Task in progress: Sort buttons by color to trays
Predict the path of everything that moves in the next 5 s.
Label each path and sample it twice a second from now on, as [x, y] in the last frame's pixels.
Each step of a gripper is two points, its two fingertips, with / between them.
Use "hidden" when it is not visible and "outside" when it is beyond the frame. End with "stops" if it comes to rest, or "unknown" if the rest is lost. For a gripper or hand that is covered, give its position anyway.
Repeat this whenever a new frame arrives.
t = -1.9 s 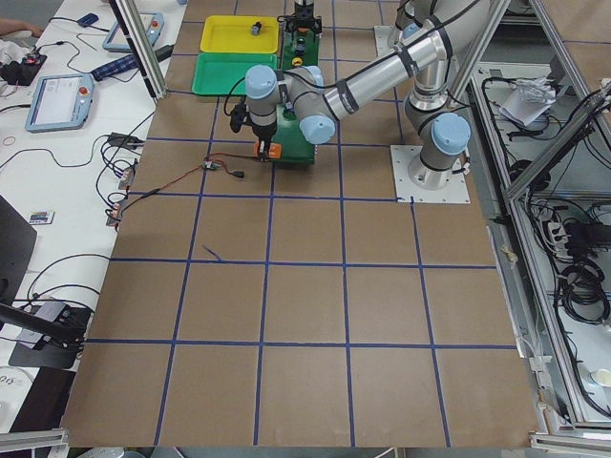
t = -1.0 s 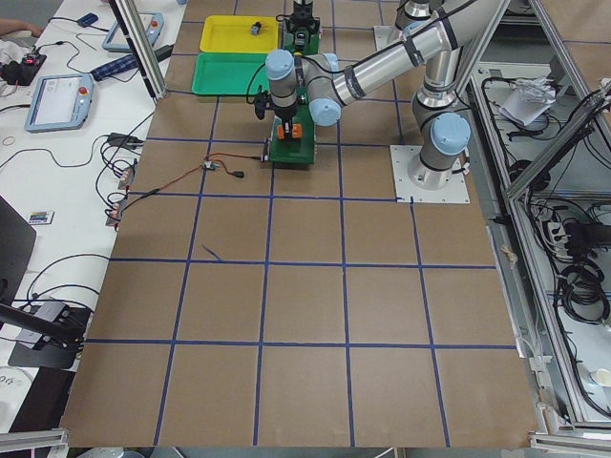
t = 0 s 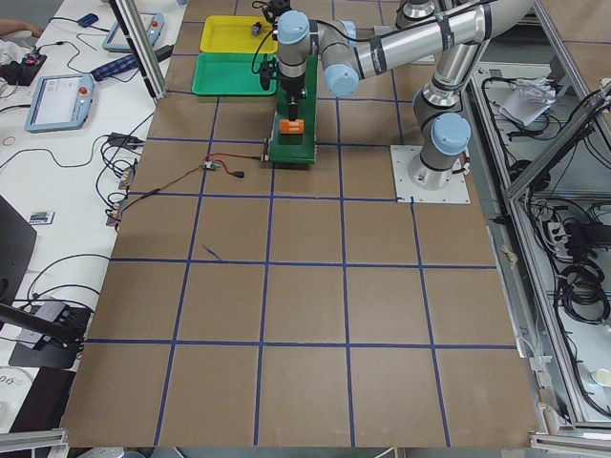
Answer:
orange cylinder: [291, 126] [292, 123] [292, 120] [292, 116] [292, 113] [293, 109] [293, 106] [294, 103] [294, 100] [294, 97] [295, 94]
green push button: hidden [251, 49] [252, 58] [252, 64] stops
green push button: [296, 94] [296, 92] [296, 88] [296, 85] [297, 82] [297, 80] [297, 77] [297, 74] [298, 71] [298, 68] [298, 66]
robot's left gripper: [292, 122]/[291, 101] [303, 103]/[302, 82] [312, 101]/[310, 80] [311, 101]/[310, 81] [309, 99]/[308, 78] [307, 89]/[304, 69] [305, 89]/[302, 68] [305, 89]/[303, 69] [304, 89]/[302, 68] [299, 86]/[297, 66] [298, 86]/[296, 65]
robot's right gripper: [283, 34]/[276, 33] [259, 43]/[251, 42] [255, 52]/[247, 51] [262, 49]/[244, 46] [272, 35]/[253, 33] [296, 28]/[278, 29] [309, 34]/[292, 35] [310, 36]/[293, 37] [310, 37]/[293, 38] [303, 37]/[296, 37] [280, 28]/[273, 27]

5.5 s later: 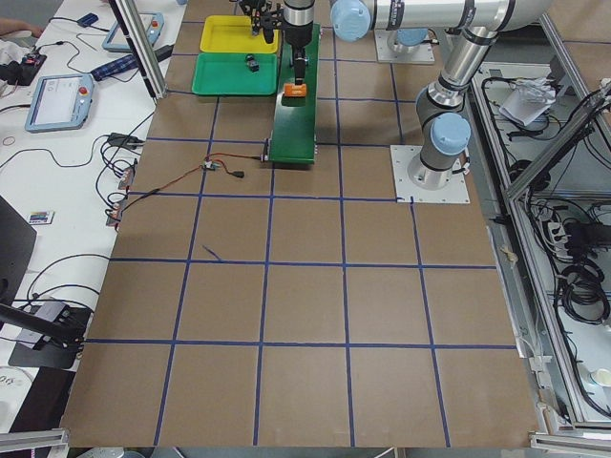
orange cylinder: [295, 91] [295, 87] [296, 84] [296, 81] [296, 78] [296, 75] [297, 72] [297, 69] [297, 66] [298, 62] [298, 60]
robot's right gripper: [260, 25]/[253, 25] [269, 23]/[252, 23] [289, 20]/[271, 20] [314, 25]/[296, 26] [315, 29]/[298, 26] [306, 31]/[298, 22] [302, 33]/[301, 23] [301, 34]/[302, 24] [302, 38]/[303, 28] [302, 41]/[302, 30] [300, 40]/[299, 32]

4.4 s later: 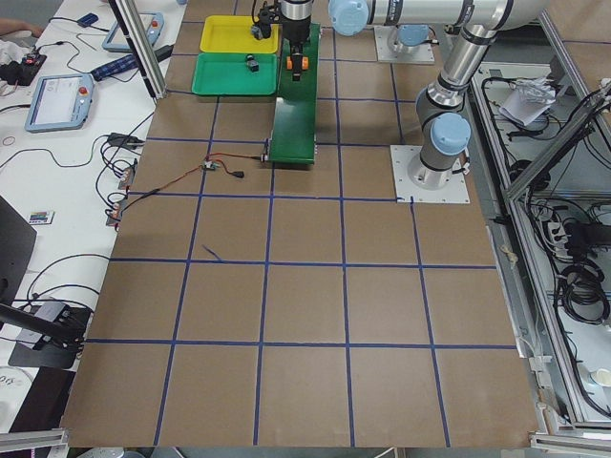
orange cylinder: [298, 63] [298, 60] [298, 58] [298, 55] [299, 53] [299, 50] [299, 47] [299, 45] [300, 43] stops
green push button: hidden hidden hidden hidden [252, 47] [253, 65] [258, 83] stops
robot's right gripper: [302, 41]/[303, 30] [300, 40]/[300, 30] [296, 37]/[296, 32] [267, 34]/[266, 29] [249, 61]/[247, 55] [247, 63]/[244, 53] [262, 22]/[259, 10] outside outside stops

